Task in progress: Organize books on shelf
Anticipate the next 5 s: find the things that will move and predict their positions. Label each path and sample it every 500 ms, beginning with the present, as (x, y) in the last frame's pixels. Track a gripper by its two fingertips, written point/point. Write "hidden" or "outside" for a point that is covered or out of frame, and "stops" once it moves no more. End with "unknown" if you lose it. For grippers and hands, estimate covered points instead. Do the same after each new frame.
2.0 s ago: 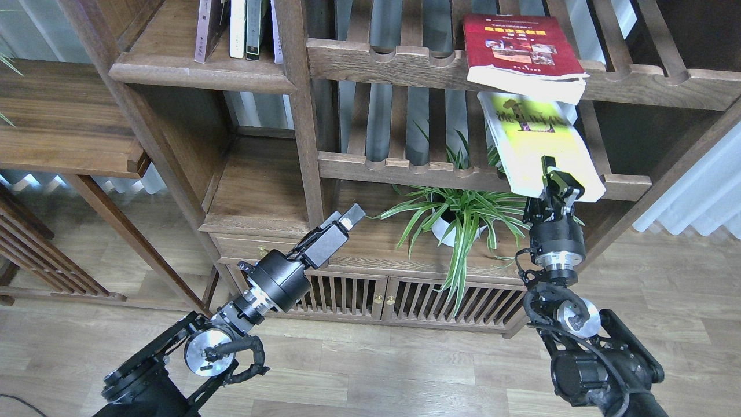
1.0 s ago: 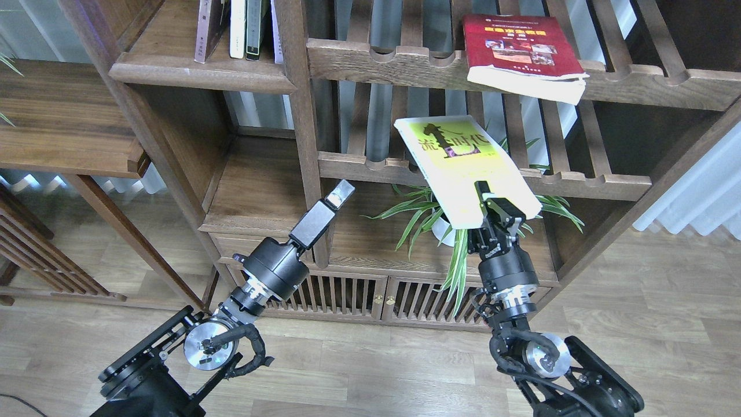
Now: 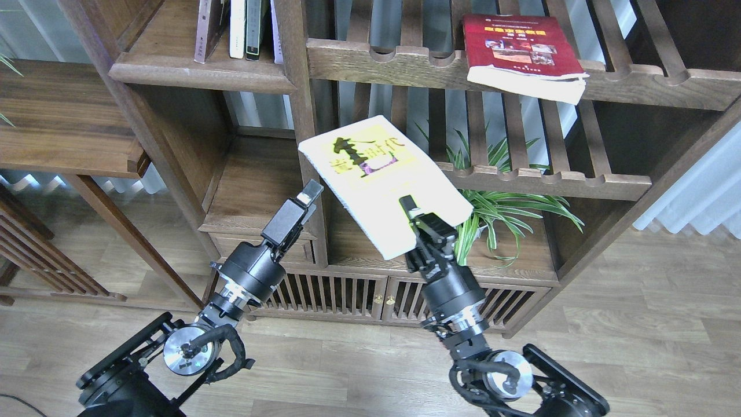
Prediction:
yellow-green and white book: (384, 185) (348, 203) (338, 209) (338, 206) (335, 199) (332, 197) (332, 196) (276, 154) (192, 88) (111, 32) (70, 21)
robot's left gripper: (298, 181)/(343, 215) (296, 182)/(342, 215) (308, 180)/(341, 205) (321, 185)/(332, 192) (320, 186)/(324, 189) (318, 185)/(322, 188) (320, 185)/(324, 188) (275, 139)/(280, 143) (188, 77)/(192, 80) outside outside
robot's right gripper: (389, 201)/(387, 202) (358, 222)/(356, 223) (357, 223)/(355, 224) (356, 224)/(354, 225) (357, 221)/(354, 222) (369, 214)/(349, 225) (382, 210)/(346, 229) (421, 216)/(384, 234) (425, 239)/(389, 256) (427, 241)/(392, 259) (426, 247)/(391, 266)

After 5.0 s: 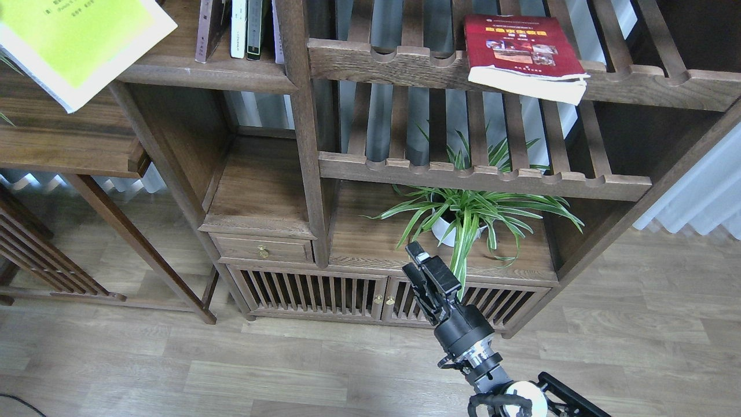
yellow-green and white book: (70, 21) (74, 19) (129, 12) (156, 12) (133, 6) hidden (144, 2) (154, 7) (177, 10) (180, 14) (174, 19)
robot's right gripper: (426, 247)/(391, 266) (421, 250)/(385, 271) (422, 255)/(386, 276) (407, 239)/(370, 261) (411, 238)/(374, 259) (412, 241)/(375, 262) (411, 244)/(374, 265) (411, 244)/(374, 265) stops

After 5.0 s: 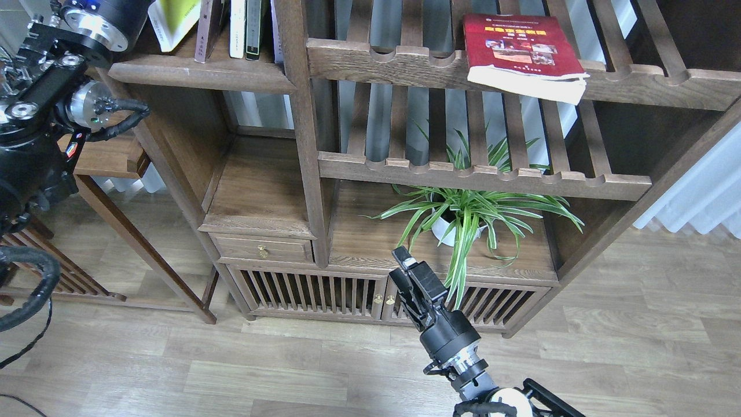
robot's left gripper: outside outside outside outside outside outside outside (254, 18)/(309, 63) (260, 81)/(317, 123) (266, 134)/(319, 169) (269, 119)/(324, 155)
robot's right gripper: (413, 250)/(376, 270) (413, 253)/(376, 273) (414, 256)/(377, 276) (416, 261)/(379, 281) (421, 261)/(385, 280) (421, 225)/(383, 243) (450, 174)/(411, 182) (454, 148)/(409, 158) (481, 116)/(434, 123) (495, 88)/(446, 93) (488, 79)/(441, 85)

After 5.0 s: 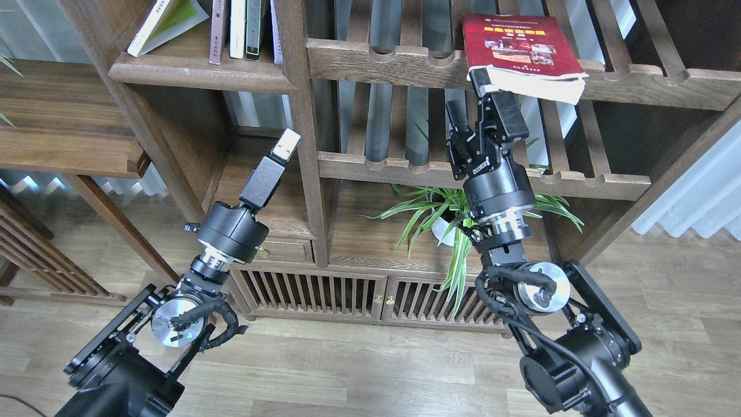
red book: (523, 56) (523, 56) (523, 56) (523, 55) (531, 45) (552, 26) (547, 36) (495, 67) (462, 86) (430, 101) (398, 115)
robot's left gripper: (269, 119)/(324, 156) (268, 117)/(322, 154) (268, 118)/(321, 155) (270, 120)/(322, 157) (271, 120)/(323, 158) (266, 117)/(319, 154) (250, 90)/(309, 122) (274, 79)/(330, 116) (316, 80)/(365, 121) (346, 105)/(391, 150) (349, 103)/(394, 149)
robot's right gripper: (487, 79)/(440, 86) (527, 66)/(478, 72) (554, 68)/(507, 75) (550, 56)/(502, 65) (547, 51)/(520, 57) (560, 27)/(557, 28) (547, 46)/(544, 47) (502, 94)/(499, 95) (468, 113)/(466, 114) (421, 120)/(418, 122) (401, 141)/(398, 142)

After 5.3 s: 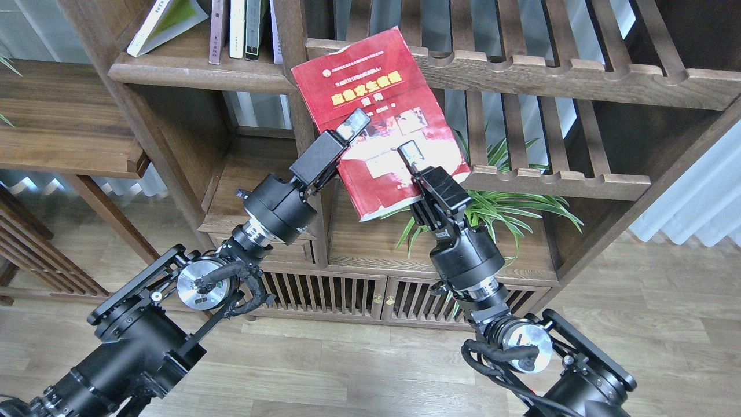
red book: (381, 123) (380, 135) (376, 137) (359, 133) (335, 105) (314, 47) (246, 4) hidden hidden hidden hidden
robot's left gripper: (353, 104)/(391, 143) (365, 122)/(375, 133) (359, 128)/(362, 131) (355, 127)/(358, 131) (319, 96)/(321, 98) outside outside outside outside outside outside
robot's right gripper: (400, 147)/(397, 149) (401, 158)/(398, 160) (406, 151)/(387, 161) (416, 149)/(368, 176) (422, 159)/(376, 185) (427, 167)/(381, 192) (426, 179)/(381, 204) (425, 179)/(381, 204) (430, 177)/(385, 202) stops

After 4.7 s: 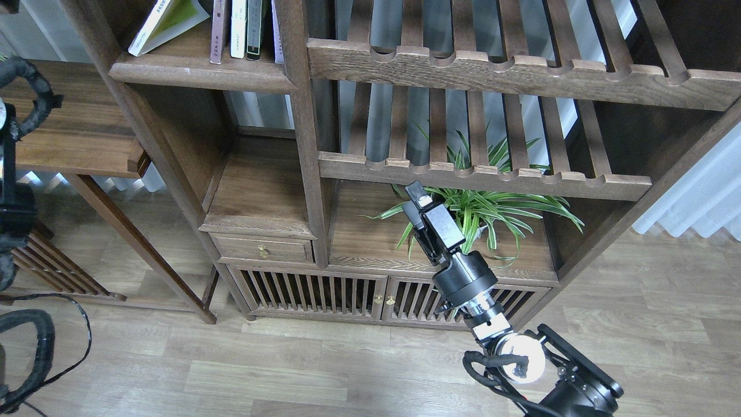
robot's right gripper: (433, 181)/(389, 206) (432, 182)/(388, 209) (420, 181)/(375, 208) (409, 176)/(364, 205) (408, 179)/(363, 208) (406, 180)/(361, 209) (411, 178)/(365, 204) (409, 179)/(365, 206) (411, 166)/(365, 192) (414, 165)/(369, 191) (424, 152)/(377, 176)

